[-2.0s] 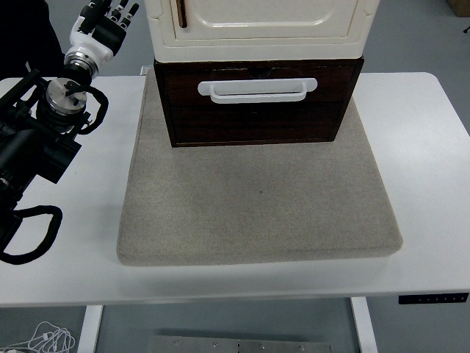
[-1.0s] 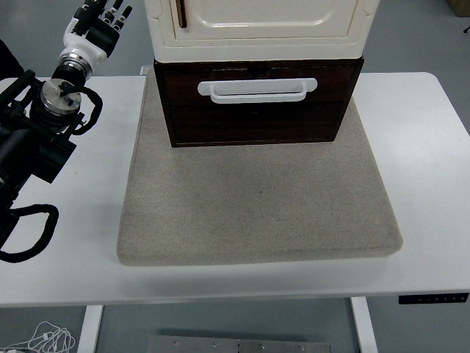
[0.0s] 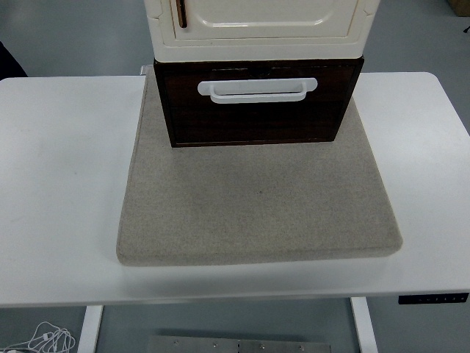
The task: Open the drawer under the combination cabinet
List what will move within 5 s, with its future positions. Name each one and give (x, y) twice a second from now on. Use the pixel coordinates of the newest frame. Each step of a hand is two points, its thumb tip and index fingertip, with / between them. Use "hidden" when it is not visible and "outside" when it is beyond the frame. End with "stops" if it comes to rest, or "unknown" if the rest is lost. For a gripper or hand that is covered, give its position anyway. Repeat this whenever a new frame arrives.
black and white robot hand: outside outside outside (291, 122)/(349, 60) (260, 135)/(299, 84) (249, 132)/(280, 84) (252, 131)/(279, 86) (252, 132)/(277, 86) (250, 136)/(275, 92) (252, 139)/(277, 95) (256, 142)/(282, 98)

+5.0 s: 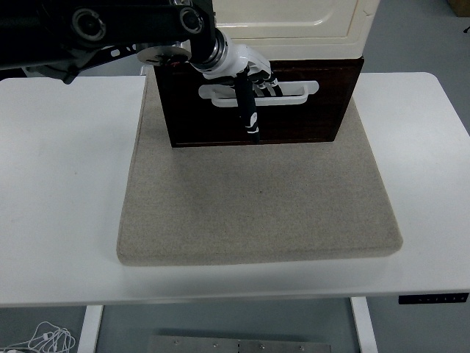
dark wooden drawer with white handle: (258, 89) (260, 95) (260, 99) (262, 103) (264, 105) (266, 107) (264, 107) (262, 106) stops
black and white robot hand: (256, 142)/(281, 98) (258, 150)/(287, 106) (258, 154)/(291, 112) (260, 159)/(296, 118) (259, 164)/(299, 123) (259, 166)/(301, 124) (255, 165)/(298, 124) (251, 166)/(294, 124) stops

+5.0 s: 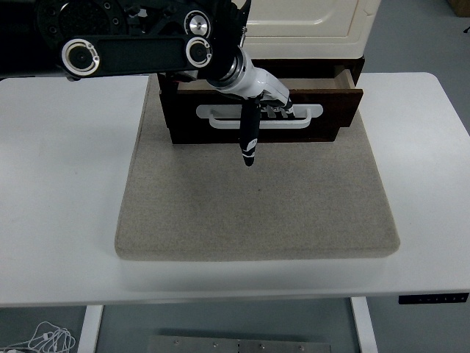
black and white robot hand: (249, 165)/(292, 121) (250, 165)/(296, 121) (251, 164)/(299, 119) (247, 159)/(295, 115) (244, 155)/(291, 111) (252, 153)/(300, 107) (283, 129)/(335, 85) (363, 45)/(419, 0) outside outside outside

